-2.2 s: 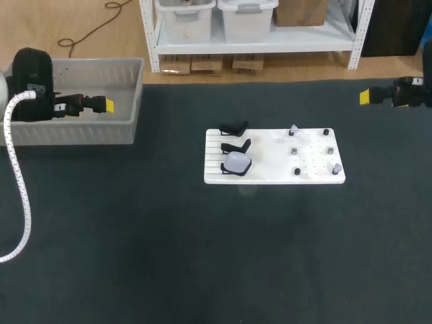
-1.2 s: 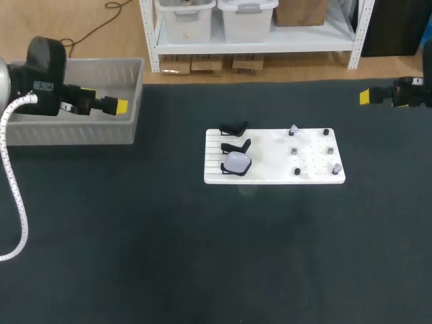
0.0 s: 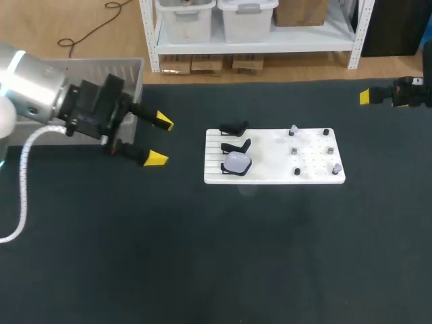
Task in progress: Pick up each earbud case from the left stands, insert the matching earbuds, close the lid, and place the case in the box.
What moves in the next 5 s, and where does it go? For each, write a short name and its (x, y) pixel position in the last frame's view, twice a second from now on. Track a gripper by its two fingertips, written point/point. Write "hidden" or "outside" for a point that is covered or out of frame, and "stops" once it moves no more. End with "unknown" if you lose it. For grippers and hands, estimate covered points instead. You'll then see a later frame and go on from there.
lavender earbud case: (237, 162) (237, 162) (237, 162) (237, 162) (237, 162) (237, 162) (237, 162) (238, 162) (238, 159) (237, 151) (234, 138)
robot's left gripper: (168, 126)/(163, 158) (195, 143)/(188, 172) (211, 149)/(206, 178) (222, 151)/(219, 181) (229, 149)/(227, 172) (231, 153)/(230, 173) (235, 152)/(233, 172) (237, 153)/(235, 171) (237, 155)/(236, 168) (237, 153)/(236, 161) (234, 138)/(233, 146)

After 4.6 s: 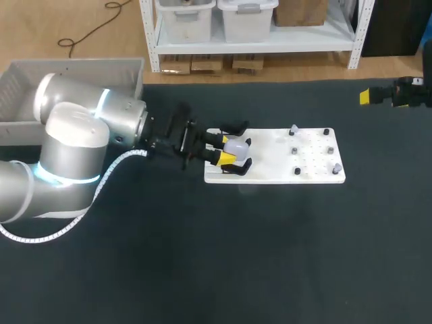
lavender earbud case: (236, 150) (233, 135) (231, 133) (230, 132) (235, 135) (239, 133) stops
robot's left gripper: (236, 150)/(235, 158) (234, 136)/(233, 144) (230, 130)/(230, 139) (231, 131)/(230, 139) (237, 134)/(235, 142) (241, 133)/(240, 140) stops
robot's right gripper: (362, 101)/(392, 103) (362, 101)/(392, 103) (362, 101)/(392, 103) (362, 101)/(392, 103) (352, 112)/(381, 109) (335, 140)/(365, 135) (295, 159)/(328, 153) (260, 158)/(294, 150) (248, 149)/(282, 142) (242, 147)/(276, 139) (240, 142)/(274, 135)

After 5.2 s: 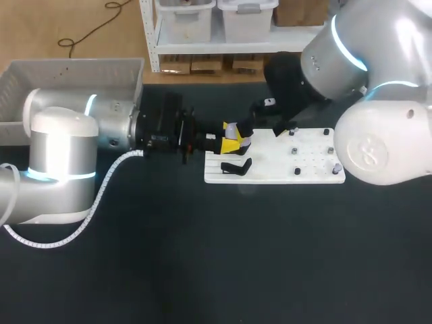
robot's right gripper: (241, 139)/(275, 133) (245, 117)/(279, 110) (300, 128)/(339, 116) (334, 165)/(374, 144) (333, 177)/(364, 160) (334, 173)/(352, 165) (334, 172)/(352, 164) (333, 171)/(349, 163) (334, 171)/(347, 164) (333, 173)/(347, 165) (335, 172)/(345, 167)

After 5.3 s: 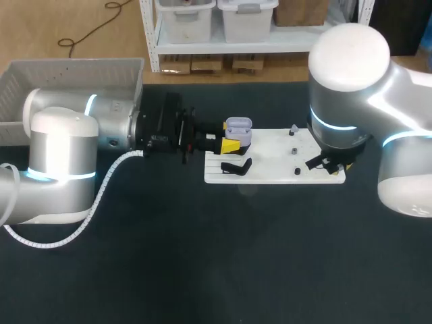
lavender earbud case: (238, 132) (238, 132) (238, 132) (238, 132) (238, 134) (237, 138) (240, 140) stops
lavender earbud: (340, 167) (340, 161) (309, 146) (300, 145) (293, 144) (286, 145) (276, 143) (271, 141) (267, 140) (248, 139) (244, 138)
robot's left gripper: (239, 135)/(239, 143) (239, 135)/(239, 143) (239, 135)/(239, 143) (239, 135)/(239, 143) (239, 135)/(239, 143) (238, 140)/(237, 149) (243, 143)/(242, 152) stops
robot's right gripper: (337, 171)/(344, 167) (336, 165)/(344, 162) (310, 152)/(319, 150) (291, 146)/(300, 146) (292, 147)/(302, 147) (285, 148)/(295, 149) (271, 146)/(280, 148) (271, 144)/(279, 147) (269, 142)/(277, 145) (249, 140)/(257, 142) (246, 141)/(254, 142)

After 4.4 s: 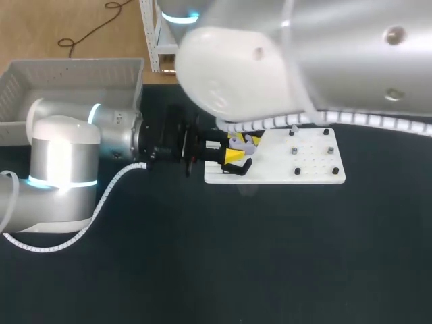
robot's right gripper: (251, 142)/(259, 144) (246, 141)/(254, 142) (246, 140)/(253, 141) (248, 139)/(255, 141) (251, 134)/(257, 137) (249, 137)/(255, 139) (248, 138)/(254, 141) (250, 140)/(256, 143) (236, 128)/(260, 136) (255, 111)/(284, 118) (302, 96)/(324, 101)

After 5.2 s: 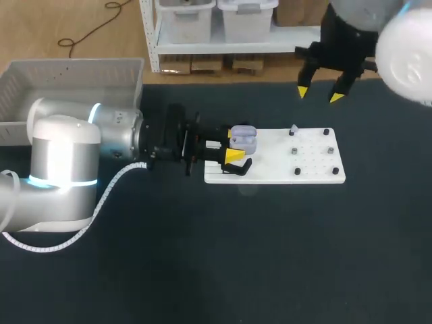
lavender earbud: (294, 129) (294, 129) (294, 129) (294, 129) (294, 129) (294, 129) (294, 130) (294, 130) (295, 123) (298, 109) (279, 105)
robot's right gripper: (305, 95)/(329, 100) (301, 122)/(325, 125) (291, 125)/(311, 129) (289, 128)/(306, 133) (290, 128)/(303, 132) (290, 129)/(302, 133) (292, 129)/(302, 132) (291, 131)/(298, 133) (292, 124)/(298, 126) (295, 111)/(302, 112) (273, 106)/(281, 107)

